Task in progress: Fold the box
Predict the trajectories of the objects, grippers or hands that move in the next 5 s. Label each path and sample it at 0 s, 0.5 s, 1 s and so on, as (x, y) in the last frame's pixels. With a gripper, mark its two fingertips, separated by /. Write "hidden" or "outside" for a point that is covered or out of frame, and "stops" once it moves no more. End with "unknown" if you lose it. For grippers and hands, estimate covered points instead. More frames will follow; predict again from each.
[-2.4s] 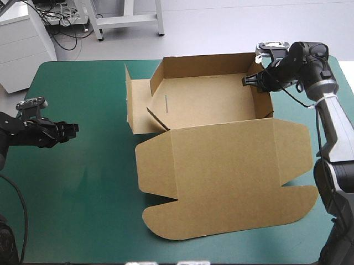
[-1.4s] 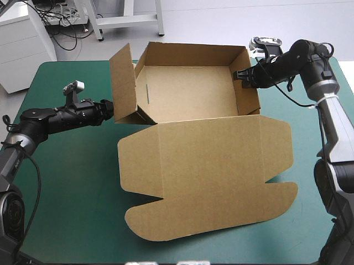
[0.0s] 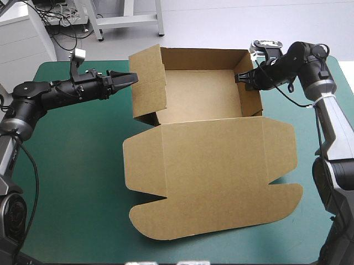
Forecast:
brown cardboard box: (210, 145) (208, 146) (207, 147) (205, 147) (206, 148) (206, 149) (202, 148) (196, 152) (193, 157) (192, 159) (191, 162)
left gripper: (137, 76)/(137, 79) (146, 80)/(145, 84) (154, 84)/(153, 88) (163, 88)/(161, 92) (164, 91)/(163, 94) (166, 93)/(164, 96) (160, 96)/(157, 98) (156, 101)/(151, 102) (156, 105)/(149, 105) (157, 106)/(147, 106) (158, 108)/(146, 107)
right gripper: (247, 89)/(252, 89) (246, 91)/(251, 91) (245, 92)/(250, 92) (244, 94)/(249, 94) (246, 95)/(251, 95) (246, 96)/(251, 96) (245, 98)/(250, 98) (241, 103)/(246, 103) (237, 108)/(243, 108) (234, 111)/(244, 110) (232, 113)/(244, 112)

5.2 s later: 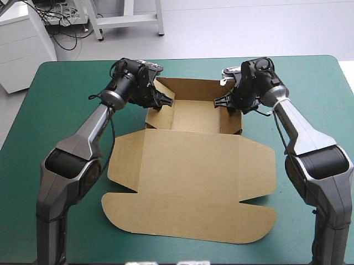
brown cardboard box: (190, 163) (190, 163) (190, 163) (190, 163) (190, 163) (207, 169) (227, 170) (247, 165) (268, 160) (281, 156) (283, 156)
left gripper: (159, 108)/(145, 107) (132, 130)/(124, 136) (106, 152)/(103, 166) (80, 174)/(82, 195) (72, 188)/(74, 213) (70, 190)/(73, 216) stops
right gripper: (231, 114)/(244, 113) (230, 111)/(246, 110) (229, 108)/(248, 106) (228, 105)/(250, 103) (227, 117)/(247, 115) (234, 119)/(245, 117) (252, 118)/(257, 117) (280, 117)/(285, 117) (308, 117)/(314, 116) (321, 116)/(332, 116) (316, 116)/(338, 117)

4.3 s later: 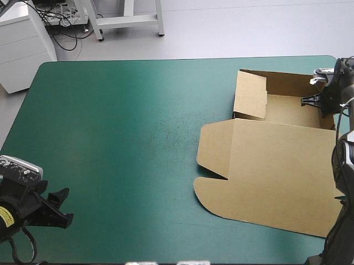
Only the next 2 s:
left gripper: (68, 189)/(72, 216) (68, 189)/(72, 216) (68, 186)/(72, 213) (68, 182)/(72, 209) (67, 179)/(72, 207)
right gripper: (324, 116)/(330, 116) (318, 116)/(336, 116) (315, 122)/(328, 129) (312, 134)/(311, 151) (310, 141)/(301, 164)

